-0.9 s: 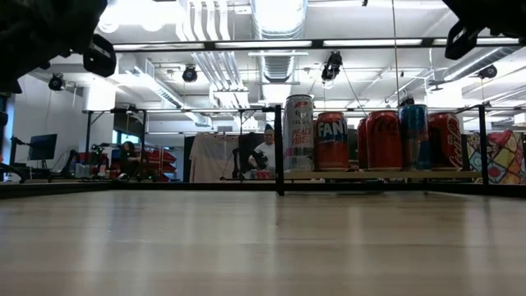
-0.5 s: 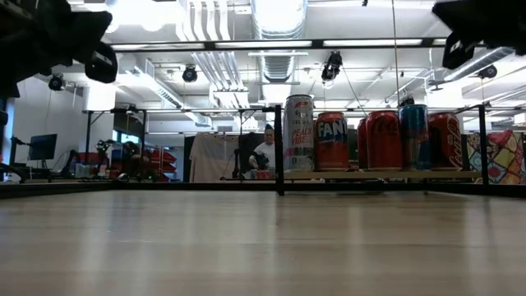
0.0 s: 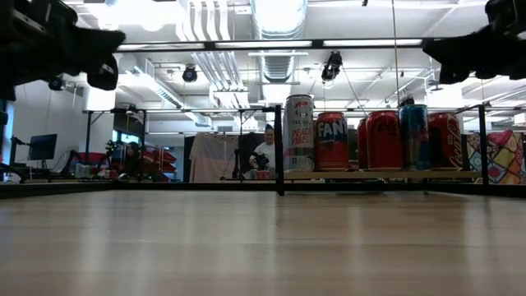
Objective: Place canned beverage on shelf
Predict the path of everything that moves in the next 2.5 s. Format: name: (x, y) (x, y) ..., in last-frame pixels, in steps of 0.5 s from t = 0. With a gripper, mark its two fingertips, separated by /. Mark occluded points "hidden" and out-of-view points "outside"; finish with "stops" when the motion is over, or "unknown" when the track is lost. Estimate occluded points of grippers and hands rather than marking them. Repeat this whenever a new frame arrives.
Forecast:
robot's left gripper: (122, 37)/(122, 37) (132, 54)/(132, 54) stops
robot's right gripper: (423, 61)/(423, 61) (418, 72)/(418, 72) stops

